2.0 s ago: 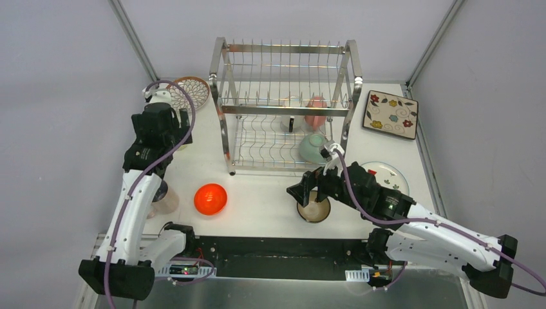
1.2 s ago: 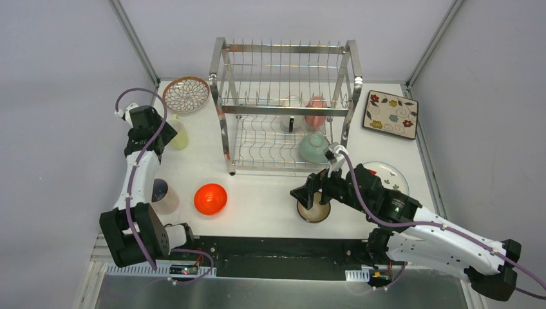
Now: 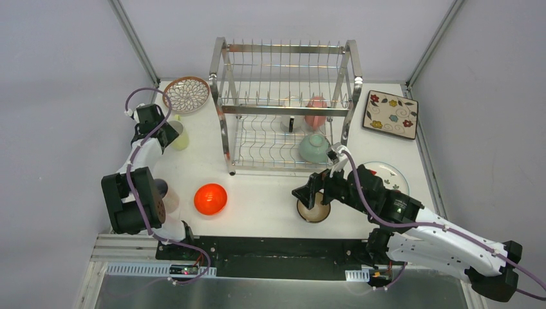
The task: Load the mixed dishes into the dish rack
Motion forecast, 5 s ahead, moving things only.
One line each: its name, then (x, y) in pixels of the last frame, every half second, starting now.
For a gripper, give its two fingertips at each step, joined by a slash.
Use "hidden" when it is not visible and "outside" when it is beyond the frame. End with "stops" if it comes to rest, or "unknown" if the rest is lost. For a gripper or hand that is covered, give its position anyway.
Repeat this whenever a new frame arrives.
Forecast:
yellow-green mug: (178, 136) (181, 140) (180, 141) (183, 145) (191, 152) (208, 159) (233, 169) (242, 172) stops
robot's left gripper: (167, 139)/(173, 134) (170, 143)/(170, 143) (164, 140)/(164, 140) (168, 146)/(169, 146) (178, 150)/(179, 150) (194, 155)/(195, 155) (222, 158)/(222, 158) (231, 161)/(231, 162) stops
robot's right gripper: (293, 191)/(312, 179) (295, 190)/(315, 179) (296, 190)/(315, 179) (304, 185)/(326, 175) (316, 176)/(339, 169) (307, 177)/(330, 172) (289, 180)/(308, 178) (265, 183)/(273, 185) (251, 181)/(255, 186) (243, 186)/(245, 190) (238, 189)/(238, 192)

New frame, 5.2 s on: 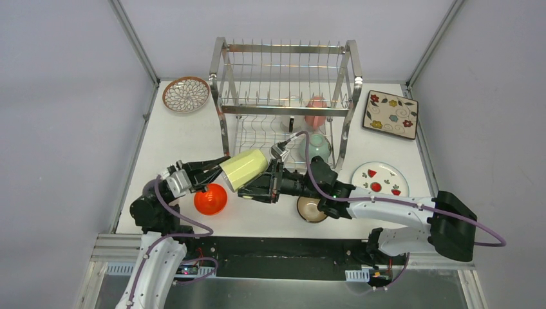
yellow-green mug: (244, 170) (249, 168) (256, 173) (258, 170) (259, 159) (260, 146) (261, 136) (269, 131) (274, 127) (274, 127) (273, 122)
robot's left gripper: (230, 159)/(231, 160) (227, 150)/(236, 168) (212, 140)/(231, 158) (178, 134)/(205, 138) (171, 142)/(198, 139) (172, 145)/(199, 142) stops
robot's right gripper: (238, 190)/(238, 192) (240, 191)/(241, 192) (249, 189)/(251, 189) (253, 194)/(255, 195) (255, 177)/(257, 177) (257, 163)/(259, 164) (262, 153)/(264, 153) (274, 147)/(277, 146) (278, 144)/(281, 143) stops

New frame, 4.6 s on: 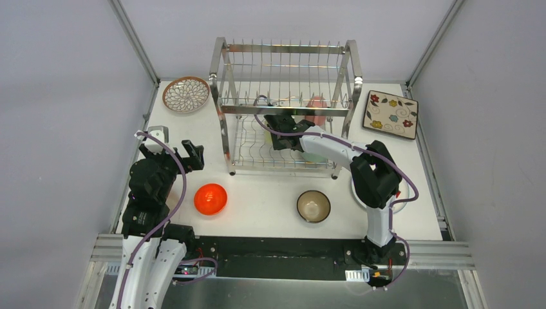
yellow-green mug: (274, 127) (273, 121) hidden hidden hidden hidden (272, 113) stops
robot's left gripper: (175, 146)/(202, 144) (175, 146)/(202, 144) (175, 146)/(202, 144) (175, 146)/(202, 144) (176, 146)/(202, 144) (176, 146)/(203, 144) (177, 146)/(203, 144) (175, 147)/(201, 143) (160, 161)/(184, 146) (153, 177)/(172, 161) (158, 181)/(172, 168)
robot's right gripper: (278, 144)/(281, 143) (275, 139)/(277, 138) (272, 132)/(275, 131) (272, 126)/(276, 125) (267, 127)/(277, 125) (271, 138)/(283, 135) (277, 150)/(289, 144) (282, 153)/(290, 146) (281, 155)/(288, 147) (278, 164)/(286, 157) (273, 167)/(282, 159)

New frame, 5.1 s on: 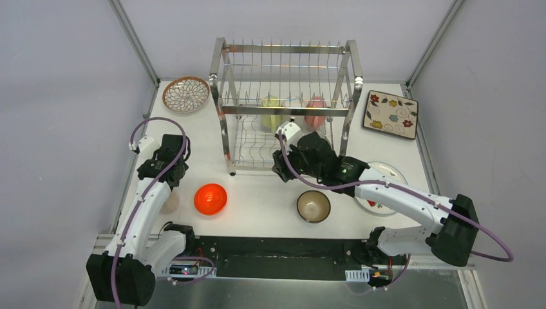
iridescent pale pink mug: (164, 197) (164, 197) (166, 201) (163, 183) (171, 182) (191, 176) (218, 164) (239, 151) (242, 147) (242, 145) (237, 140)
robot's left gripper: (160, 181)/(173, 169) (165, 185)/(174, 176) (170, 184)/(170, 184) (161, 168)/(162, 167) (170, 168)/(170, 168) (197, 160)/(198, 159) (217, 151)/(217, 151) (229, 137)/(229, 136) (229, 134)/(229, 134) (228, 135)/(228, 134) (223, 128)/(222, 127)
robot's right gripper: (273, 168)/(282, 159) (271, 166)/(282, 157) (270, 168)/(284, 158) (266, 170)/(286, 158) (269, 169)/(290, 157) (272, 167)/(293, 156) (272, 178)/(288, 164) (264, 179)/(275, 162) (249, 171)/(256, 153) (235, 165)/(239, 149) (231, 156)/(232, 152)

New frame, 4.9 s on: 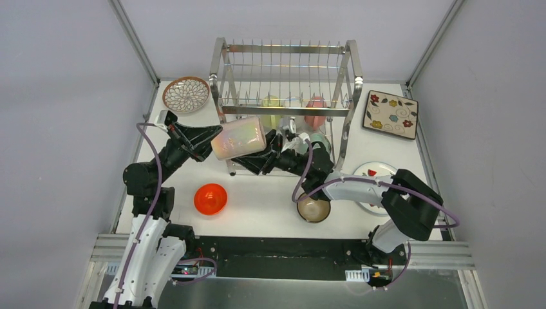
iridescent pale pink mug: (238, 139) (233, 143) (240, 147) (253, 143) (259, 147) (261, 148) (261, 145) (260, 142) (257, 136) (253, 131) (253, 130)
robot's left gripper: (223, 128)/(223, 128) (226, 132)/(221, 128) (232, 139)/(222, 128) (233, 147)/(225, 134) (228, 154)/(227, 140) (191, 152)/(208, 141) (184, 149)/(208, 143) (174, 154)/(200, 148) stops
robot's right gripper: (231, 156)/(232, 150) (229, 161)/(229, 157) (236, 165)/(237, 162) (249, 160)/(250, 157) (255, 165)/(257, 163) (260, 171)/(263, 168) (263, 159)/(266, 156) (265, 159)/(269, 157) (260, 151)/(263, 150) (257, 147)/(261, 145) (254, 149)/(264, 145)

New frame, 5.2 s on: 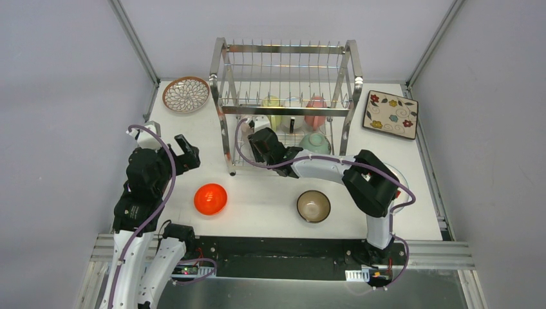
iridescent pale pink mug: (253, 130) (249, 124) (248, 118) (248, 112) stops
robot's right gripper: (255, 149)/(262, 146) (253, 144)/(256, 142) (249, 136)/(253, 135) (249, 130)/(252, 129) (247, 133)/(258, 131) (249, 145)/(258, 141) (259, 165)/(268, 160) (272, 183)/(281, 177) (285, 194)/(296, 189) (288, 203)/(299, 199) (294, 206)/(298, 205)

